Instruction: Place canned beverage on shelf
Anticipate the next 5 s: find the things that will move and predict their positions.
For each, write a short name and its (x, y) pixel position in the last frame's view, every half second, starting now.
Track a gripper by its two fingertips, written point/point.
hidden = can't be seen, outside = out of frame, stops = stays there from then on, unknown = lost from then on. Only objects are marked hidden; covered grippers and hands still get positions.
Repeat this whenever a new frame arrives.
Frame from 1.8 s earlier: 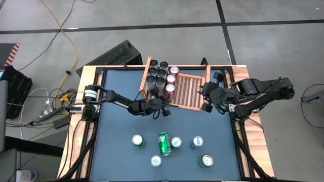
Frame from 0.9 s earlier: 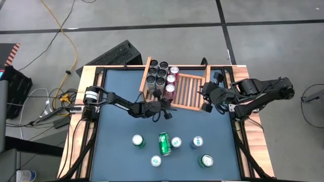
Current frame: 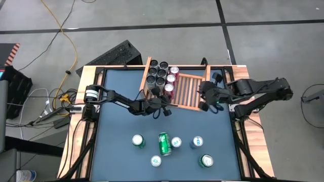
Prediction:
robot's left gripper: (171, 96)/(171, 96) (170, 103)/(170, 103) (145, 89)/(145, 89) (138, 86)/(138, 86) (137, 86)/(137, 86) (136, 86)/(136, 86) stops
robot's right gripper: (197, 91)/(198, 87) (186, 94)/(187, 91) (176, 97)/(177, 96) (174, 101)/(174, 101) (173, 97)/(173, 97) (170, 99)/(170, 99) (172, 98)/(172, 98) (170, 98)/(170, 98) (175, 96)/(175, 96) (175, 92)/(175, 92) (175, 92)/(175, 92)

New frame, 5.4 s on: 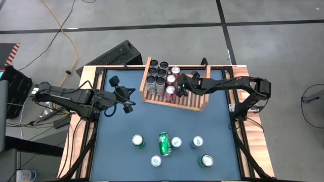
robot's left gripper: (136, 89)/(136, 89) (135, 88)/(135, 88) (135, 87)/(135, 87) (136, 89)/(136, 89) (137, 92)/(137, 92) (137, 93)/(137, 93) (137, 92)/(137, 92) (137, 92)/(137, 92) (137, 95)/(137, 95) stops
robot's right gripper: (180, 81)/(180, 81) (181, 74)/(181, 74) (179, 75)/(179, 75) (179, 73)/(179, 73) (177, 100)/(177, 100) (174, 101)/(174, 101) (174, 98)/(174, 98) (173, 96)/(173, 96) (179, 86)/(179, 86) (183, 73)/(183, 73) (181, 72)/(181, 72)

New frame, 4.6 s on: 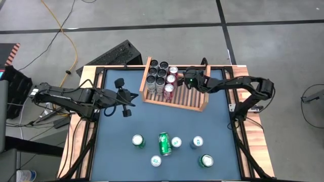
robot's left gripper: (139, 95)/(139, 95) (139, 95)/(139, 95) (139, 95)/(139, 95) (139, 105)/(139, 106) (139, 113)/(137, 119) (139, 112)/(136, 120) (139, 112)/(136, 120) (138, 112)/(135, 120) (138, 112)/(136, 120) (137, 115)/(134, 123) (137, 117)/(133, 125)
robot's right gripper: (183, 72)/(183, 72) (180, 72)/(180, 72) (179, 70)/(179, 70) (180, 81)/(180, 81) (197, 122)/(199, 117) (199, 141)/(202, 134) (197, 144)/(202, 135) (195, 144)/(200, 136) (195, 143)/(200, 135) (196, 143)/(201, 135) (197, 145)/(202, 136)

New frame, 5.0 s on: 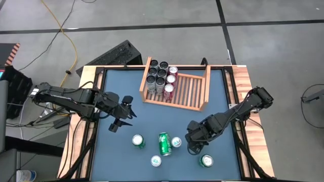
robot's left gripper: (137, 117)/(133, 125) (137, 117)/(133, 125) (136, 117)/(133, 125) (137, 117)/(133, 124) (136, 117)/(133, 124) (138, 113)/(135, 121) (138, 113)/(135, 121) (139, 110)/(137, 118) (140, 104)/(138, 112) (140, 98)/(139, 105) (140, 95)/(139, 103)
robot's right gripper: (197, 145)/(202, 136) (195, 144)/(202, 135) (196, 145)/(203, 136) (196, 143)/(203, 135) (197, 142)/(201, 136) (194, 119)/(197, 112) (193, 87)/(193, 80) (190, 76)/(188, 69) (190, 76)/(186, 71) (188, 75)/(184, 69) (187, 77)/(184, 71)

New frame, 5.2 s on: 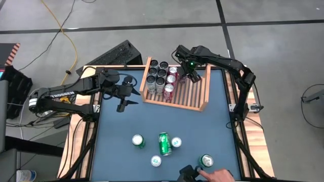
robot's left gripper: (140, 95)/(139, 103) (140, 95)/(139, 103) (140, 95)/(139, 103) (140, 98)/(138, 106) (140, 99)/(137, 108) (140, 99)/(137, 108) (139, 101)/(136, 110) (139, 102)/(135, 110) (139, 101)/(135, 110) (140, 103)/(136, 112) (140, 112)/(134, 121)
robot's right gripper: (187, 77)/(184, 71) (186, 77)/(183, 72) (185, 77)/(182, 71) (185, 76)/(183, 69) (185, 76)/(183, 69) (184, 76)/(183, 68) (185, 77)/(183, 69) (184, 76)/(183, 66) (187, 77)/(190, 69) (178, 105)/(178, 93) (163, 133)/(161, 119)

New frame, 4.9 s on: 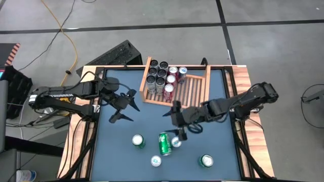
robot's left gripper: (140, 111)/(134, 120) (139, 114)/(134, 123) (139, 116)/(134, 125) (138, 119)/(133, 129) (137, 122)/(133, 132) (141, 131)/(137, 141) (141, 136)/(136, 147) (134, 137)/(128, 148) stops
robot's right gripper: (165, 131)/(163, 117) (167, 138)/(168, 124) (173, 148)/(177, 135) (176, 148)/(180, 135) (176, 148)/(180, 136) (176, 144)/(177, 132) (175, 144)/(177, 131) (176, 144)/(177, 131) (187, 136)/(191, 124) (179, 146)/(182, 133) (178, 147)/(179, 134)

